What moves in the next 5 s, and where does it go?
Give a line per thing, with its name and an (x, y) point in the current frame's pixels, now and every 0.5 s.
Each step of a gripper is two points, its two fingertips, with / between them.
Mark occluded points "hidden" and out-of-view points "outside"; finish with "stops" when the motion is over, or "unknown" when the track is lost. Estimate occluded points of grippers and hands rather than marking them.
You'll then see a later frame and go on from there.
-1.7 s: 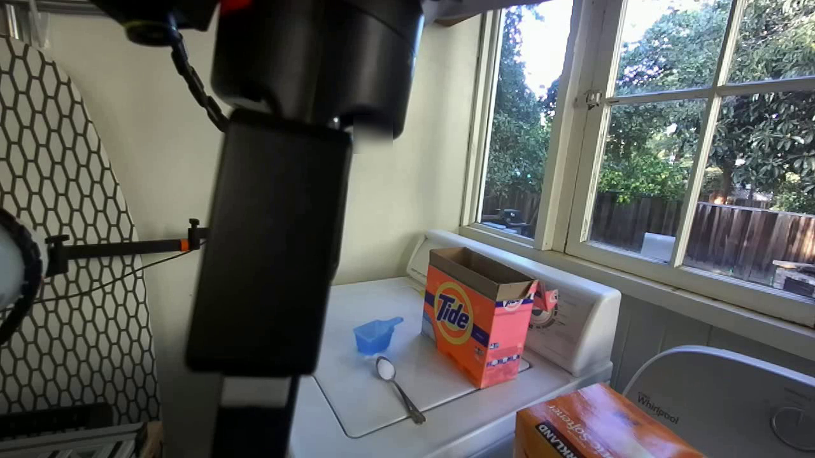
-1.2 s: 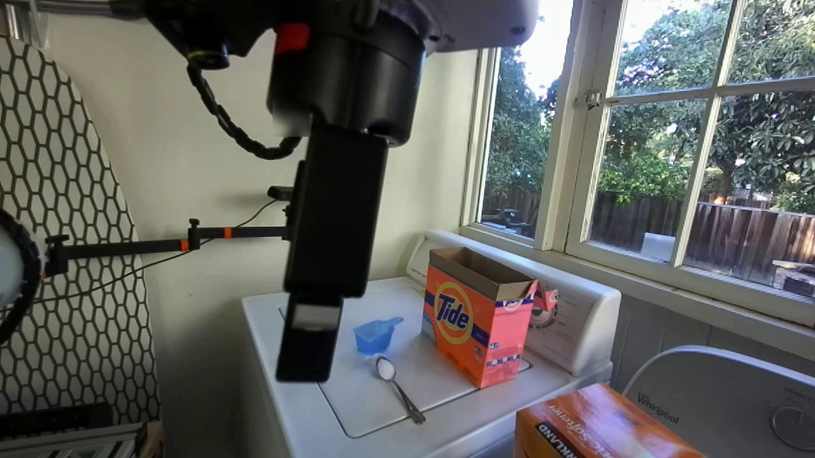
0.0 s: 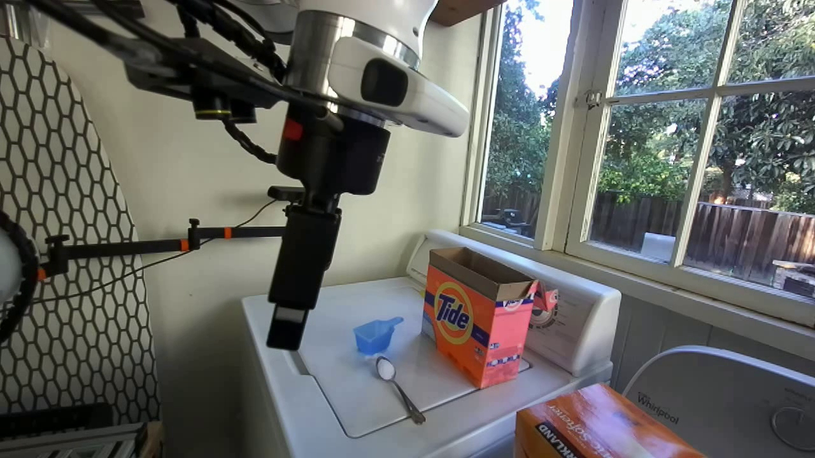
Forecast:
gripper: (283, 348)/(299, 296) (284, 348)/(300, 296) (338, 325)/(344, 284) (332, 332)/(343, 293) (319, 335)/(328, 300) (319, 337)/(337, 304) (332, 338)/(360, 311) (341, 349)/(371, 321) (334, 364)/(369, 339) (339, 370)/(374, 346) (341, 371)/(377, 347)

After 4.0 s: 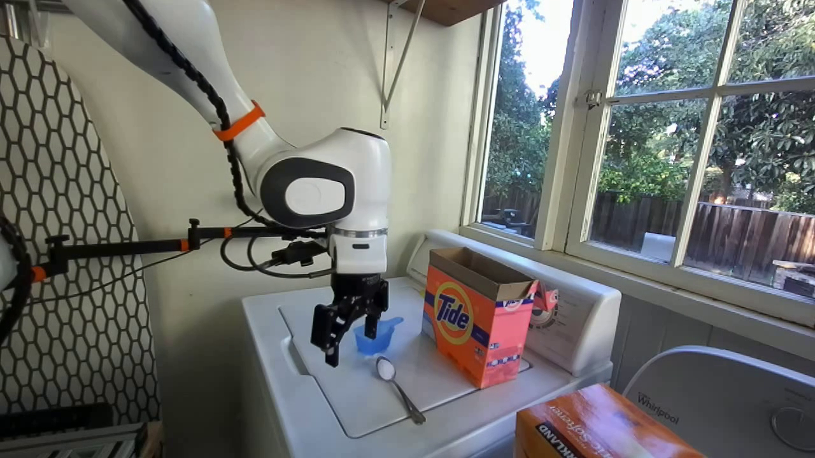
gripper: (334, 364)/(369, 339) (339, 370)/(374, 346) (341, 371)/(377, 347) (345, 367)/(385, 345) (347, 370)/(390, 351) (350, 388)/(393, 368) (360, 398)/(402, 377) (367, 394)/(407, 373) (377, 393)/(409, 375) (389, 391)/(410, 379) (389, 396)/(415, 381)

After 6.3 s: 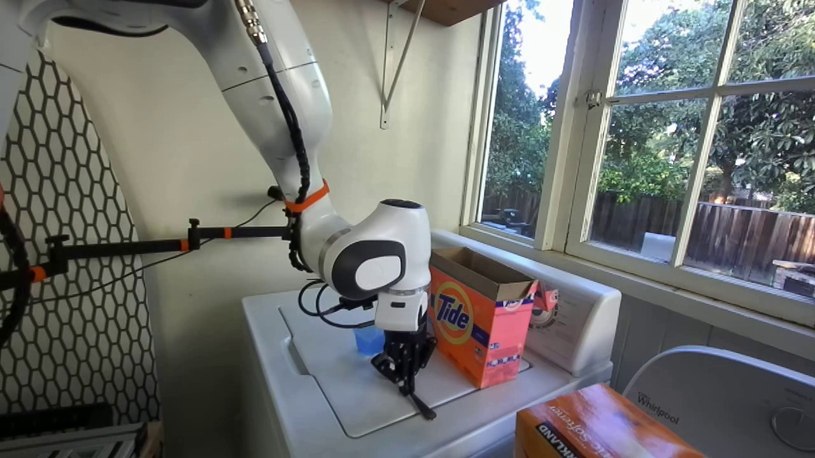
metal spoon: (406, 389) (409, 374) (412, 358) (408, 350) (402, 343) (396, 336) (397, 333) (400, 329) (401, 323) (403, 322) (391, 326)
gripper: (404, 393)/(408, 390) (407, 379)/(411, 377) (411, 364)/(414, 361) (403, 352)/(406, 349) (398, 343)/(401, 341) (395, 340)/(398, 337) (397, 336)/(400, 334) (399, 333)/(402, 331) (404, 328)/(406, 325) (405, 325)/(407, 323) (391, 327)/(393, 324)

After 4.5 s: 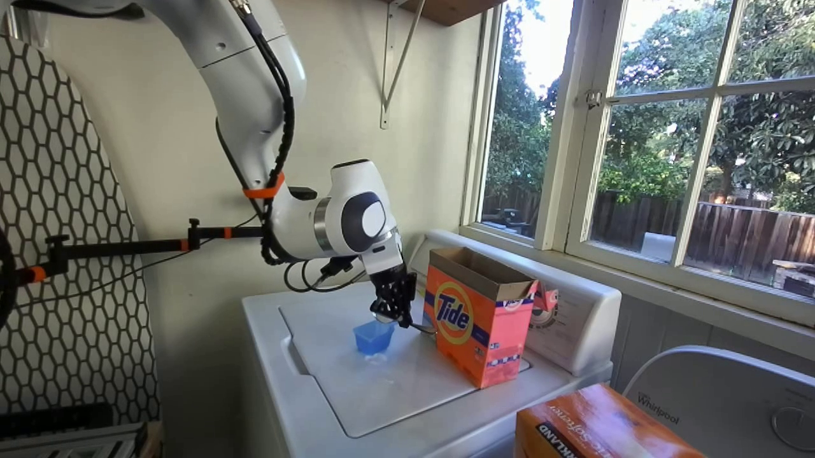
metal spoon: (404, 322) (392, 325) (380, 330) (381, 330) (393, 319) (395, 313) (395, 307) (396, 308) (397, 311) (399, 311) (402, 306)
gripper: (405, 326)/(407, 323) (395, 326)/(397, 323) (376, 334)/(378, 331) (378, 333)/(380, 330) (392, 322)/(394, 319) (401, 313)/(403, 310) (398, 308)/(399, 305) (394, 313)/(396, 310) (398, 317)/(399, 314) (402, 315)/(403, 311) (404, 308)/(405, 305)

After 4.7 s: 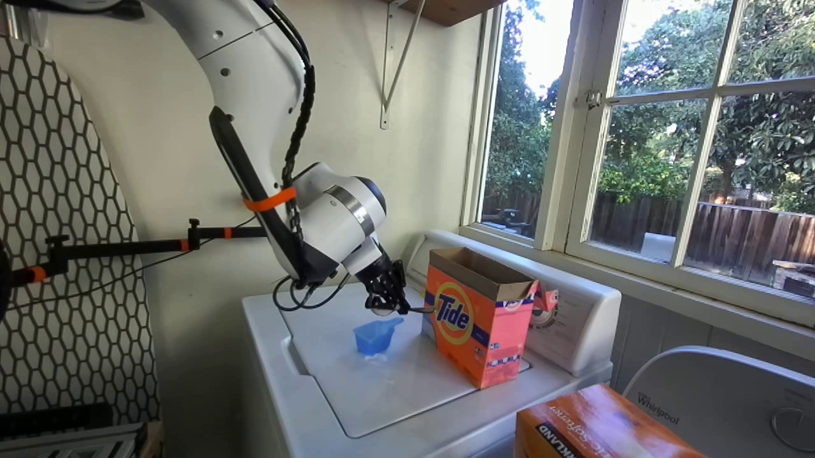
gripper: (404, 312)/(405, 309) (405, 306)/(406, 303) (407, 299)/(408, 296) (408, 295)/(410, 292) (405, 302)/(406, 299) (403, 308)/(404, 305) stops

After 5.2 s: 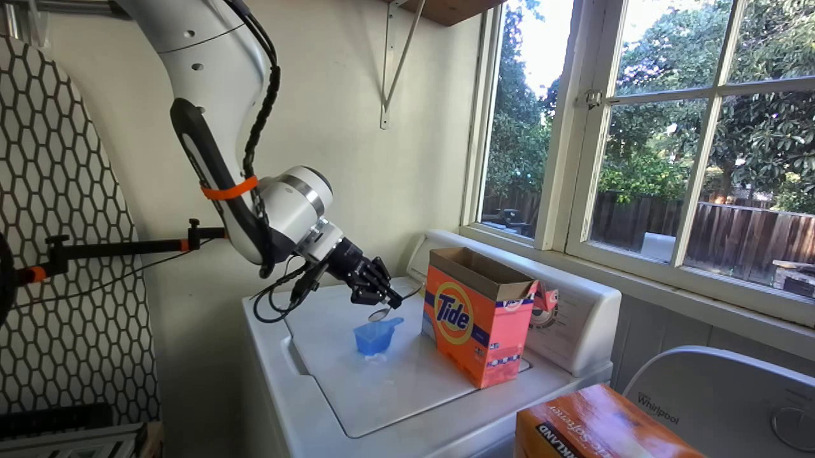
metal spoon: (395, 304) (393, 302) (393, 301) (394, 299) (395, 297) (396, 295) (396, 293) stops
gripper: (399, 304)/(400, 301) (398, 302)/(399, 299) (398, 301)/(399, 298) (399, 298)/(400, 295) (400, 296)/(401, 293) (399, 295)/(400, 292) (400, 292)/(401, 289) stops

